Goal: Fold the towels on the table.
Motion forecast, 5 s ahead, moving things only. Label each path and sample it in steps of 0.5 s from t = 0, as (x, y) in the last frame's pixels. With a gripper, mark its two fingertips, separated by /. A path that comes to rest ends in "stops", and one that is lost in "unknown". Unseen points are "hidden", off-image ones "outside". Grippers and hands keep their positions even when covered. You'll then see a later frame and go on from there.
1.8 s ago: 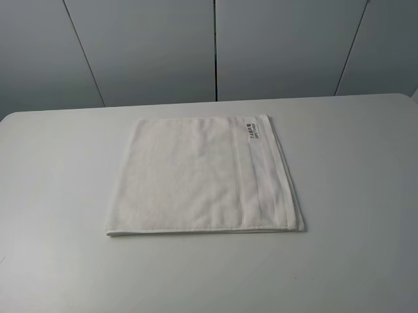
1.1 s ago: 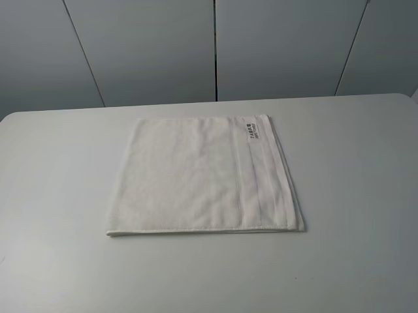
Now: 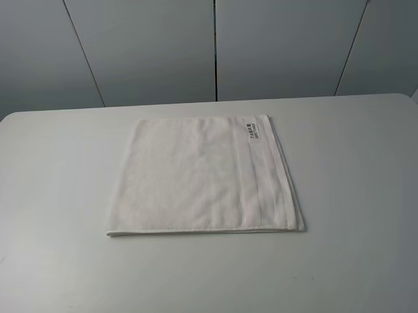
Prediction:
left gripper: outside outside outside (11, 143)/(11, 137) (54, 187)/(54, 174) (99, 234)/(98, 212) (107, 238)/(107, 217) (113, 241)/(113, 220) stops
right gripper: outside outside outside (337, 126)/(334, 120) (309, 174)/(306, 166) (282, 220)/(281, 211) (281, 224)/(282, 208) (282, 226)/(284, 202) (291, 235)/(291, 213) (301, 244)/(299, 222) (302, 245)/(300, 224)

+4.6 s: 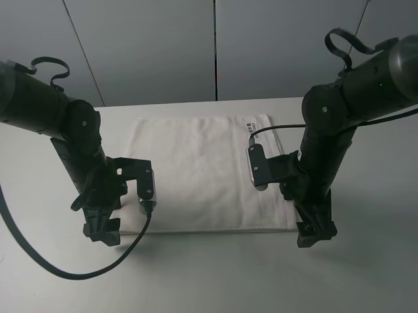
white towel: (204, 176) (204, 176) (204, 176) (206, 177) (208, 178) (208, 178) (208, 178) (207, 181) (206, 187) (206, 182) (208, 173)
left gripper: (114, 243)/(114, 221) (115, 242)/(115, 221) (115, 242)/(115, 221) (115, 242)/(115, 221) (116, 242)/(116, 221) (117, 230)/(118, 222) (118, 225)/(118, 222) (115, 227)/(115, 225) (110, 224)/(111, 221) (114, 208)/(115, 205) (116, 182)/(118, 178)
right gripper: (304, 245)/(302, 223) (301, 244)/(299, 224) (300, 245)/(298, 225) (298, 240)/(296, 224) (292, 223)/(291, 218) (291, 221)/(290, 217) (290, 220)/(288, 217) (290, 226)/(289, 222) (298, 236)/(296, 230) (296, 225)/(294, 218) (293, 201)/(291, 195)

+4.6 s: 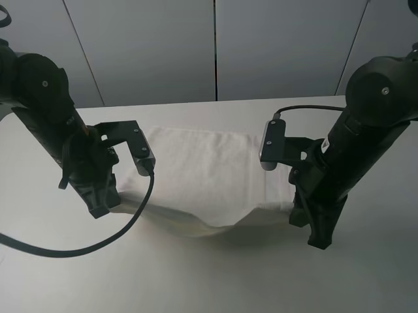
white towel: (206, 181) (208, 172) (209, 163) (210, 155) (211, 153) (214, 165) stops
left gripper: (115, 206)/(116, 203) (116, 178)/(118, 175) (118, 151)/(120, 147) (120, 131)/(122, 128) (124, 125)/(124, 121) (126, 123)/(113, 120) (123, 123)/(107, 119) (128, 133)/(106, 129) (132, 144)/(105, 139) (135, 150)/(104, 146) (135, 153)/(104, 149)
right gripper: (295, 224)/(294, 217) (293, 197)/(291, 192) (291, 171)/(288, 167) (289, 153)/(286, 149) (278, 143)/(286, 138) (261, 139)/(310, 133) (262, 144)/(313, 139) (262, 150)/(311, 149) (262, 157)/(310, 158) (261, 161)/(308, 164) (258, 161)/(305, 164)

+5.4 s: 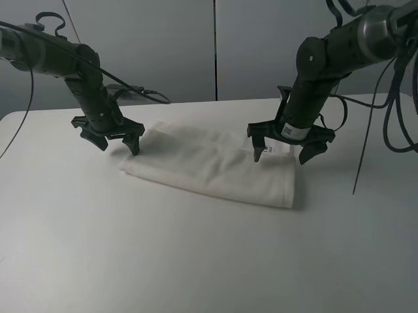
white towel: (214, 165) (214, 165) (214, 165) (213, 164) (211, 163) (210, 160) (206, 153) (196, 147) (185, 142) (172, 142) (167, 143)
right gripper: (256, 162)/(302, 164) (259, 166)/(297, 165) (263, 170)/(291, 166) (265, 169)/(279, 164) (261, 168)/(271, 163) (259, 158)/(269, 152) (245, 139)/(255, 133) (222, 119)/(233, 114) (199, 100)/(210, 96) (174, 100)/(185, 99) (163, 102)/(175, 100)

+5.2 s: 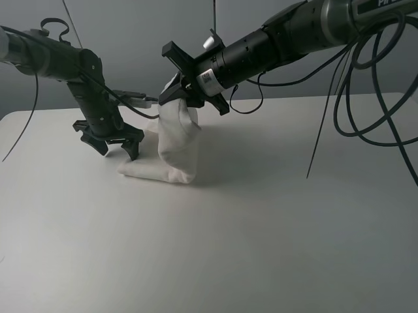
white towel: (166, 143) (160, 145) (158, 142) (163, 152) (165, 156) stops
left gripper: (134, 160)/(105, 155) (102, 143)/(69, 138) (87, 134)/(54, 130) (85, 136)/(52, 132) (68, 118)/(42, 113) (39, 84)/(26, 76) outside outside outside outside outside
right gripper: (160, 103)/(171, 101) (160, 103)/(171, 101) (157, 97)/(168, 96) (140, 74)/(168, 96) (161, 67)/(198, 84) (211, 72)/(253, 63) outside outside outside outside outside

